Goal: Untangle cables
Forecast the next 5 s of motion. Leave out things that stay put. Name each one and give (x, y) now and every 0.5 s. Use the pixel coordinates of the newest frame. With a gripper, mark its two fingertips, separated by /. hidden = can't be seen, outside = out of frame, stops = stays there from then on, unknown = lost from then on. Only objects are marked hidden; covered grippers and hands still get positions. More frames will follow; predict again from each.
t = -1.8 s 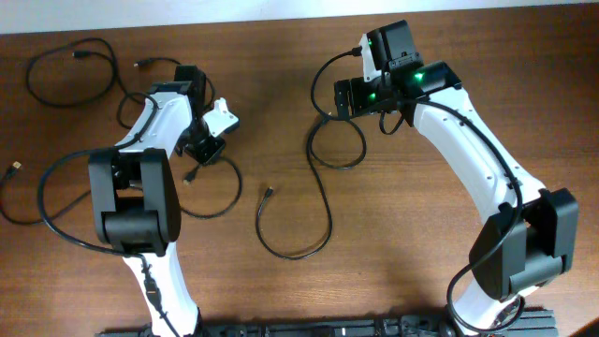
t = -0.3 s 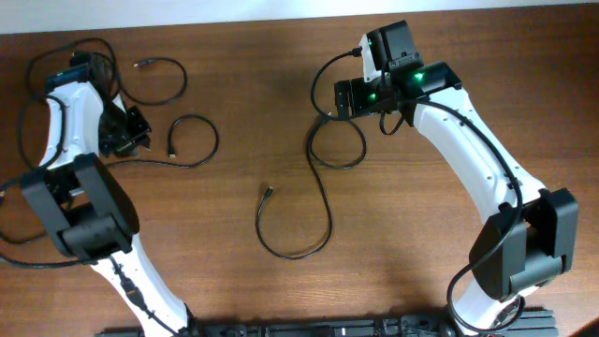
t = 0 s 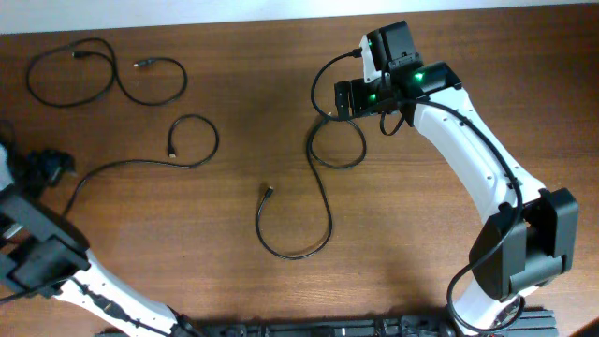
thin black cable: (318, 185) (318, 185) (318, 185) (318, 185) (318, 185) (318, 185) (318, 185) (319, 185) (306, 176) (242, 129) (104, 166)
robot's left gripper: (54, 212)/(75, 173) (48, 249)/(51, 214) (25, 214)/(25, 214) outside/(10, 170) (125, 130)/(154, 101) (292, 137)/(330, 146) (311, 166)/(328, 168) (309, 163)/(335, 161) (321, 165)/(322, 165) (257, 94)/(257, 94) (37, 161)/(37, 161)
robot's right gripper: (339, 102)/(381, 95) (338, 101)/(381, 93) (336, 105)/(378, 97) (336, 108)/(378, 101) (330, 118)/(370, 112) (422, 101)/(463, 113) (428, 101)/(469, 115) stops

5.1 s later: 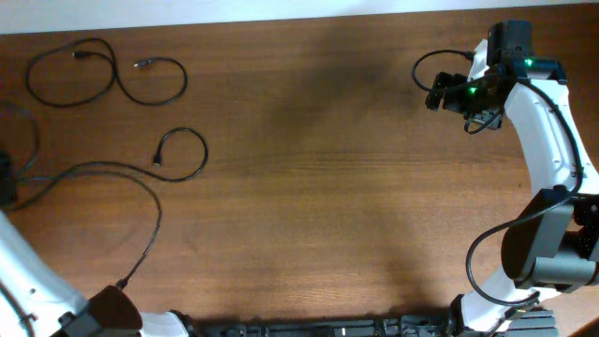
thin black cable: (73, 178) (60, 217) (65, 238) (64, 245) (64, 247) (65, 247) (66, 249) (66, 251) (66, 251) (66, 251) (59, 249)
robot's left gripper: (7, 181)/(7, 181) outside (1, 269)/(0, 268) outside (40, 277)/(43, 237) (38, 263)/(38, 232) (44, 274)/(49, 235) (19, 279)/(24, 233) (52, 284)/(56, 244) (46, 276)/(52, 250) (44, 255)/(45, 253)

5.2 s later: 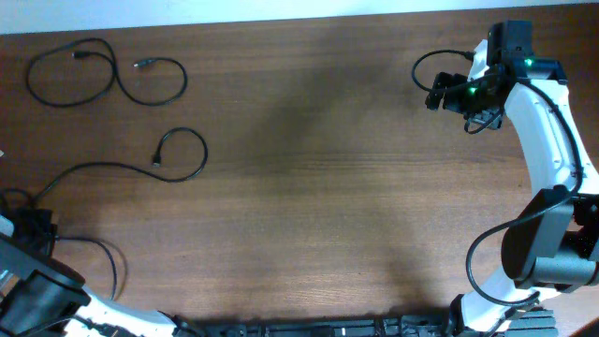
thin black cable: (54, 247) (55, 245) (56, 243) (60, 241) (67, 237) stops
robot's left gripper: (52, 239)/(52, 239) (30, 260)/(37, 216) (85, 261)/(95, 230) (103, 241)/(103, 241) (103, 224)/(103, 224) (112, 229)/(89, 196) (67, 188)/(80, 142) (162, 136)/(210, 134) stops
robot's right gripper: (428, 102)/(469, 115) (428, 102)/(469, 115) (428, 102)/(469, 115) (428, 102)/(469, 115) (428, 102)/(469, 115) (428, 102)/(469, 115) (428, 102)/(469, 115) (412, 118)/(449, 132) (444, 190)/(496, 192) (440, 199)/(495, 196) (449, 229)/(509, 218)

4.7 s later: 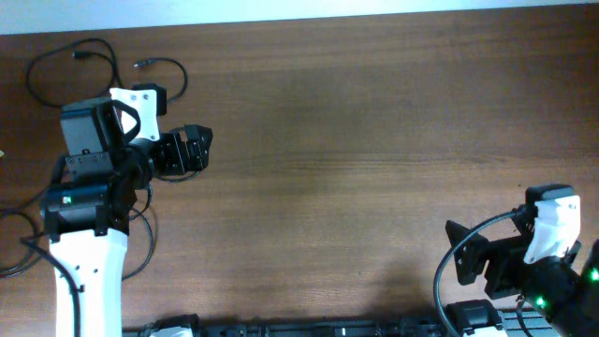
robot's right gripper: (448, 223)/(507, 212) (449, 230)/(509, 219) (449, 233)/(508, 223) (449, 233)/(508, 223) (450, 232)/(509, 223) (450, 234)/(509, 225) (450, 235)/(509, 226) (450, 237)/(509, 227) (450, 243)/(508, 235) (459, 225)/(521, 216) (444, 183)/(498, 182)

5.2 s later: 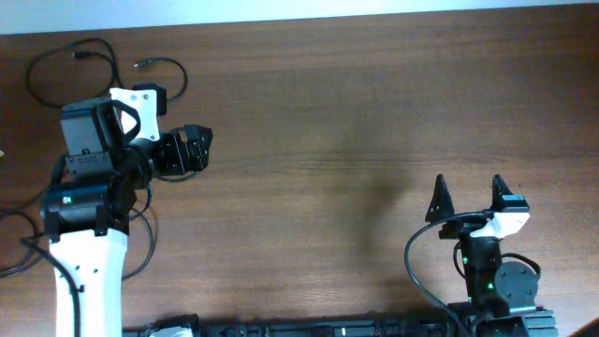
robot's left gripper: (162, 136)/(209, 134) (162, 136)/(209, 134) (162, 136)/(209, 134) (162, 136)/(209, 134) (162, 136)/(209, 134) (164, 136)/(211, 134) (157, 133)/(207, 133) (150, 171)/(206, 180) (170, 184)/(223, 193) (162, 195)/(214, 196) (157, 200)/(207, 196)
robot's right gripper: (441, 176)/(493, 177) (434, 181)/(481, 184) (433, 181)/(480, 183) stops

